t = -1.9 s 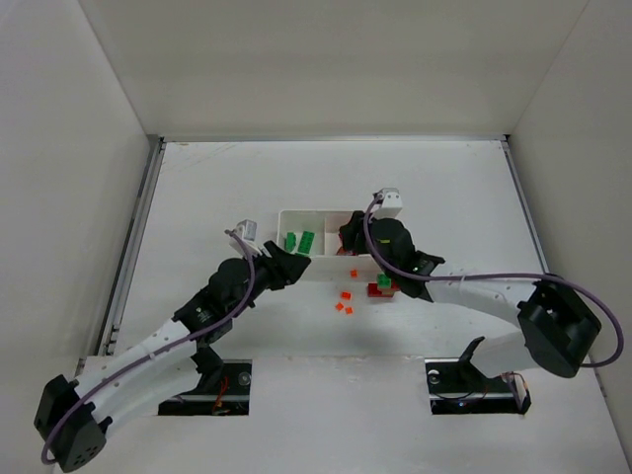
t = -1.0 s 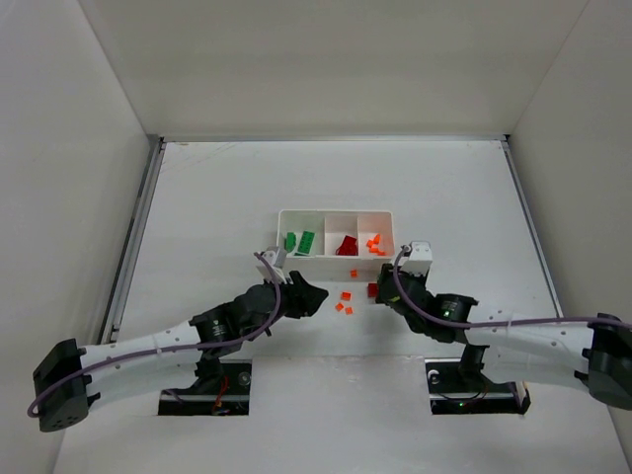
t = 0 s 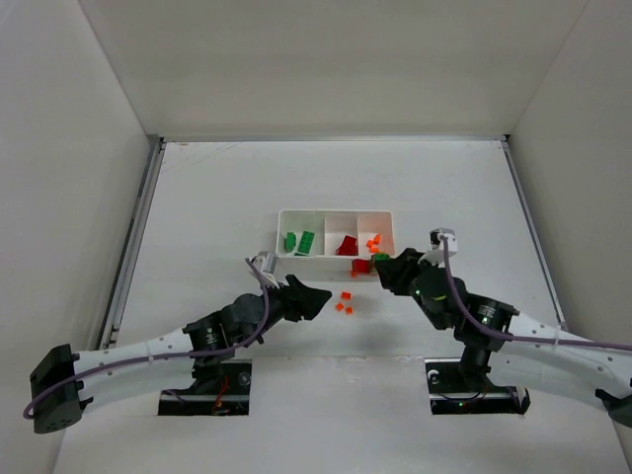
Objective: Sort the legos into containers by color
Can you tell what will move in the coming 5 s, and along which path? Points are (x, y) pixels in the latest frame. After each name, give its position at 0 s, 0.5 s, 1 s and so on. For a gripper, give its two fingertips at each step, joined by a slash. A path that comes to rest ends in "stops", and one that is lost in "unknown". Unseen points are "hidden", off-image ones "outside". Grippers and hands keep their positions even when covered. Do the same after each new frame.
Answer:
green lego brick: (381, 260) (371, 257) (361, 253) (355, 259) (357, 257) (357, 260) (357, 257) (357, 259) (355, 261) stops
long red lego brick: (374, 264) (363, 260) (353, 256) (349, 264) (352, 262) (352, 264) (351, 262) (350, 264) (349, 267) stops
green lego brick with yellow mark: (371, 265) (358, 262) (346, 259) (341, 268) (343, 266) (342, 267) (341, 265) (340, 267) (340, 271) (339, 275) (337, 276)
red lego brick: (362, 266) (348, 263) (336, 260) (331, 269) (332, 267) (331, 268) (331, 266) (330, 269) (330, 274) (329, 278) (327, 279)
robot's left gripper: (311, 289)/(329, 291) (318, 282)/(337, 285) (318, 271)/(339, 278) (322, 263)/(347, 282) (327, 259)/(353, 282) (320, 251)/(349, 273) (322, 255)/(350, 279) (327, 258)/(353, 283) (336, 265)/(349, 278) (337, 271)/(347, 281) (335, 271)/(345, 281)
robot's right gripper: (378, 261)/(388, 262) (367, 255)/(374, 257) (361, 252)/(365, 255) (354, 258)/(357, 262) (358, 256)/(360, 261) (358, 258)/(360, 263) (359, 256)/(360, 261) (358, 259)/(359, 263) (356, 260)/(358, 264) (355, 259)/(357, 265) (347, 261)/(350, 265)

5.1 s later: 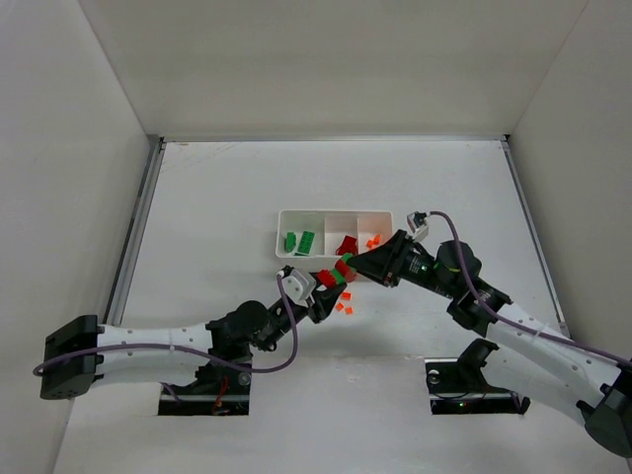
green lego brick: (350, 262) (354, 251) (320, 233) (304, 246) stops
long red lego brick: (345, 271) (325, 273) (308, 268) (299, 265) (315, 263) (329, 259) (328, 262) (325, 262) (330, 256) (341, 233) (341, 229)
green lego brick with yellow mark: (337, 276) (316, 277) (300, 274) (292, 272) (307, 269) (319, 265) (318, 268) (315, 269) (314, 270) (302, 267) (301, 269)
red lego brick: (327, 279) (306, 281) (289, 279) (281, 276) (294, 270) (305, 265) (306, 268) (303, 270) (301, 271) (288, 269) (288, 270)
robot's left gripper: (335, 272)/(345, 282) (315, 274)/(325, 282) (299, 273)/(310, 279) (290, 272)/(301, 275) (306, 269)/(315, 272) (325, 265)/(327, 267) (326, 268)/(325, 270) (321, 268)/(321, 270) (316, 270)/(316, 272) (304, 266)/(304, 267) (299, 268)/(301, 266)
robot's right gripper: (347, 261)/(349, 265) (354, 250)/(356, 254) (315, 229)/(322, 234) (304, 220)/(318, 230) (338, 237)/(348, 240) (337, 272)/(344, 262) (334, 271)/(337, 265) (327, 272)/(330, 267) (335, 260)/(337, 257) (339, 240)/(347, 241) (335, 228)/(354, 231)

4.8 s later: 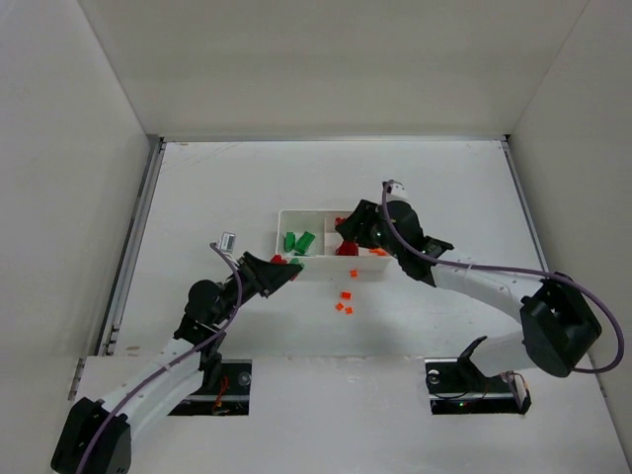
green lego brick with yellow mark: (296, 265) (306, 274) (316, 293) (321, 318) (320, 313) (323, 315) (326, 316) (329, 317) (332, 315) (333, 314) (338, 310)
red lego brick: (283, 267) (294, 274) (304, 289) (308, 311) (306, 307) (309, 309) (312, 310) (316, 311) (319, 309) stops
robot's left gripper: (298, 266)/(300, 265) (305, 270)/(306, 268) (322, 299)/(319, 295) (327, 326)/(323, 324) (323, 314)/(319, 312) (330, 317)/(327, 315) (332, 322)/(329, 320) (332, 321)/(329, 319) (331, 313)/(325, 308) stops
robot's right gripper: (338, 226)/(352, 229) (329, 250)/(345, 244) (327, 311)/(336, 285) (326, 325)/(332, 295) (333, 337)/(340, 305) (328, 337)/(335, 304) (323, 327)/(328, 298) (321, 327)/(323, 310) (331, 321)/(333, 304) (327, 323)/(329, 306) (330, 319)/(333, 303)

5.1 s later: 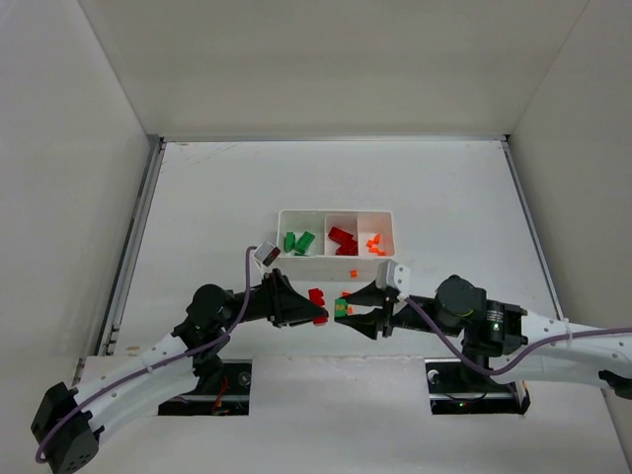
green lego brick with yellow mark: (341, 308) (322, 266) hidden (314, 242) hidden hidden hidden (314, 242) stops
red lego brick: (318, 306) (303, 285) (285, 267) (289, 257) (324, 239) hidden (334, 241) stops
robot's left gripper: (327, 311)/(325, 310) (315, 289)/(315, 288) (294, 270)/(295, 267) (288, 265)/(290, 262) (322, 247)/(331, 246) (337, 229)/(351, 231) (329, 229)/(344, 232) (310, 288)/(321, 292) (309, 304)/(324, 310) (313, 310)/(325, 315) (314, 314)/(330, 322)
robot's right gripper: (334, 316)/(337, 300) (320, 281)/(327, 269) (302, 241)/(312, 234) (302, 230)/(322, 220) (389, 244)/(393, 243) (393, 263)/(403, 264) (378, 276)/(381, 276) (351, 282)/(366, 280) (348, 280)/(362, 278) (350, 272)/(355, 272) (345, 276)/(349, 276)

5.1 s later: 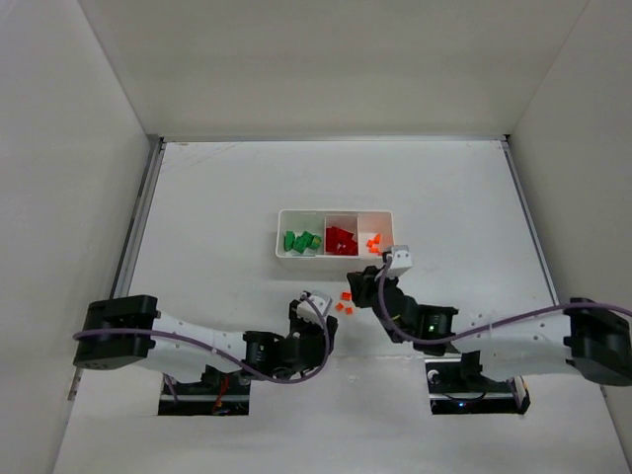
robot's left gripper: (317, 313)/(336, 323) (319, 304)/(339, 312) (324, 302)/(343, 309) (330, 304)/(344, 309) (337, 302)/(345, 305) (338, 298)/(343, 299) (331, 302)/(341, 306) (335, 305)/(345, 309) (339, 303)/(346, 306) (333, 301)/(339, 303) (354, 251)/(361, 252)
robot's right gripper: (350, 272)/(354, 272) (385, 239)/(389, 239) (373, 241)/(389, 241) (368, 271)/(376, 271) (367, 282)/(378, 281) (372, 287)/(384, 286) stops

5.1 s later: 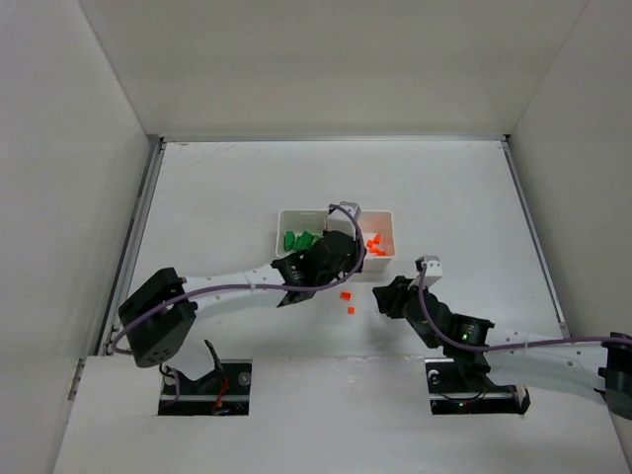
square orange lego: (346, 295) (346, 295) hidden hidden hidden (335, 284) (321, 287) (312, 288) (311, 288) (319, 288) (335, 271)
small orange lego: (351, 310) (351, 310) (351, 310) hidden hidden (351, 310) hidden hidden hidden hidden (363, 245)
robot's left gripper: (359, 248)/(365, 250) (365, 242)/(381, 246) (337, 285)/(349, 290) (329, 296)/(348, 302) (342, 294)/(351, 297) (333, 286)/(342, 288) (314, 288)/(322, 290) (306, 288)/(315, 289) (305, 288)/(313, 289) (312, 289)/(320, 291) (329, 272)/(338, 274)
robot's right gripper: (374, 288)/(384, 288) (375, 288)/(385, 288) (376, 290)/(382, 290) (371, 296)/(381, 296) (375, 294)/(384, 294) (367, 302)/(376, 301) (339, 310)/(354, 307) (346, 310)/(354, 309) (348, 307)/(352, 307) (371, 250)/(375, 250) (369, 233)/(382, 233)

